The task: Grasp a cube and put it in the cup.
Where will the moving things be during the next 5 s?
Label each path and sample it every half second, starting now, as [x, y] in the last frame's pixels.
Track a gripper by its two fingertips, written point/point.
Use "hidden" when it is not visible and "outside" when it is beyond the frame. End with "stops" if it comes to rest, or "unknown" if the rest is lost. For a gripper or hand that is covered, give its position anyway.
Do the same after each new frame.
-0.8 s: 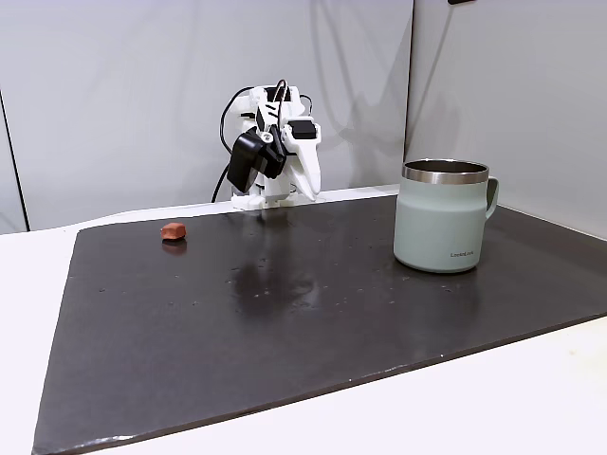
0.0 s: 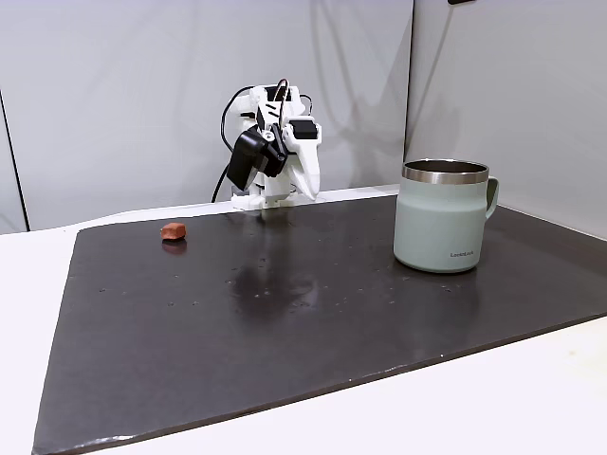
gripper: [314, 202]/[314, 202] [309, 138]/[309, 138] [229, 95]/[229, 95] [185, 105]/[185, 105] [175, 126]/[175, 126] [170, 146]/[170, 146] [172, 158]/[166, 159] [178, 166]/[155, 172] [181, 195]/[160, 204] [177, 219]/[157, 232] [178, 234]/[160, 248]

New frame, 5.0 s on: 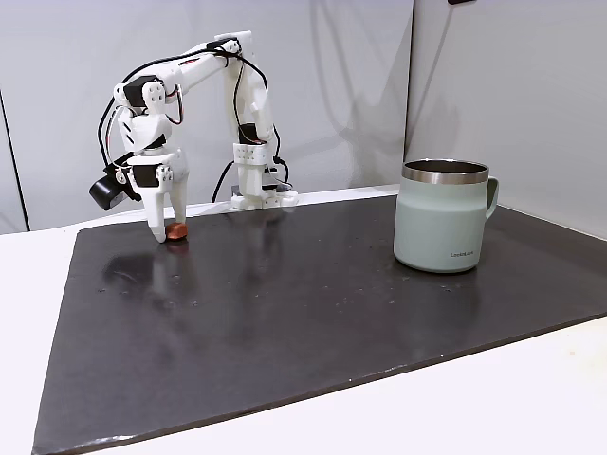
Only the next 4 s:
small red-orange cube: [175, 231] [176, 231] [180, 222] [195, 179] [223, 119] [272, 98] [368, 112] [424, 127] [454, 136]
gripper: [178, 234]/[160, 248] [179, 239]/[162, 252] [175, 240]/[169, 244] [190, 191]/[185, 193] [210, 132]/[206, 130] [258, 111]/[257, 107] [351, 125]/[355, 120] [451, 144]/[459, 139] [446, 147]/[457, 142]

